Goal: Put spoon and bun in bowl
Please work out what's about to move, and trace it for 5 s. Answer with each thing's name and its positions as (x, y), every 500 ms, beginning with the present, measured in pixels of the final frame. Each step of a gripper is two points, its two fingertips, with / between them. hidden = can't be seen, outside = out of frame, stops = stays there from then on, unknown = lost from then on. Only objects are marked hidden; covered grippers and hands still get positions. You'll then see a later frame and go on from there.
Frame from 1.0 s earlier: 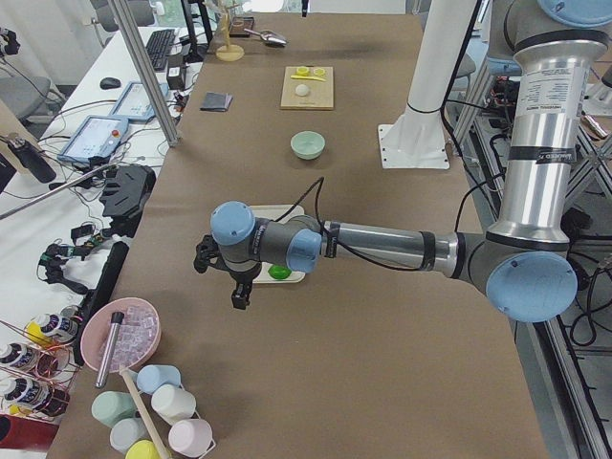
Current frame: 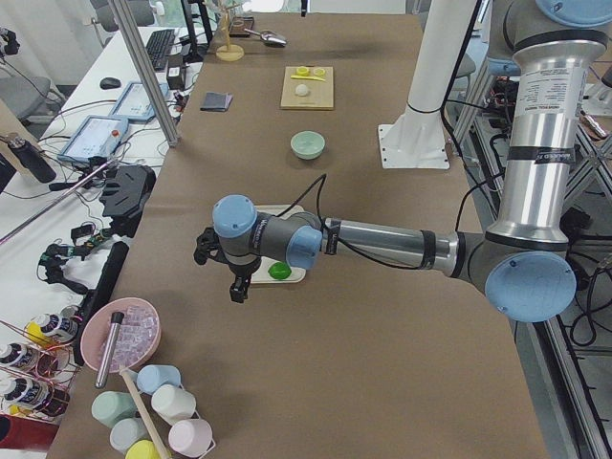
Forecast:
white spoon: hidden hidden hidden hidden hidden hidden (276, 229) (276, 228) (276, 222) (278, 209) (285, 185)
left gripper: (234, 301)/(240, 302) (235, 299)/(241, 301) (234, 297)/(240, 299) (235, 288)/(241, 290) (236, 271)/(242, 273) (243, 250)/(249, 252) (251, 232)/(257, 233) (257, 232)/(263, 234) (260, 222)/(266, 224) (266, 207)/(271, 209) (276, 183)/(281, 184)
right gripper: (303, 17)/(303, 15) (303, 17)/(303, 15) (303, 17)/(303, 15) (302, 19)/(302, 17) (300, 22)/(300, 20) (296, 41)/(296, 38) (291, 61)/(291, 58) (294, 73)/(294, 70) (295, 74)/(295, 71) (296, 76)/(296, 73) (299, 81)/(299, 78)

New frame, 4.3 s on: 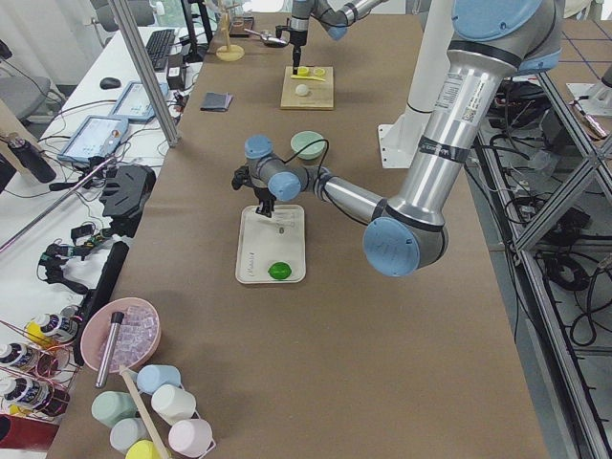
white spoon: (275, 218) (282, 193) (289, 169) (296, 144) stops
white round bun: (302, 90) hidden hidden hidden hidden hidden (302, 122) (308, 132) (313, 142) stops
left gripper: (262, 215)/(268, 217) (272, 191)/(277, 193) (283, 167)/(287, 168) (293, 143)/(297, 144) (276, 156)/(280, 156) (257, 171)/(262, 172) (240, 186)/(246, 187) (235, 206)/(241, 207) (230, 225)/(236, 227) (237, 256)/(242, 257) (246, 278)/(251, 280)
right gripper: (295, 75)/(295, 72) (298, 80)/(298, 76) (300, 85)/(300, 81) (303, 90)/(303, 86) (303, 99)/(303, 96) (302, 110)/(303, 106) (301, 117)/(302, 113) (296, 102)/(297, 98) (291, 87)/(291, 83) (288, 57)/(288, 54) (289, 34)/(289, 31)

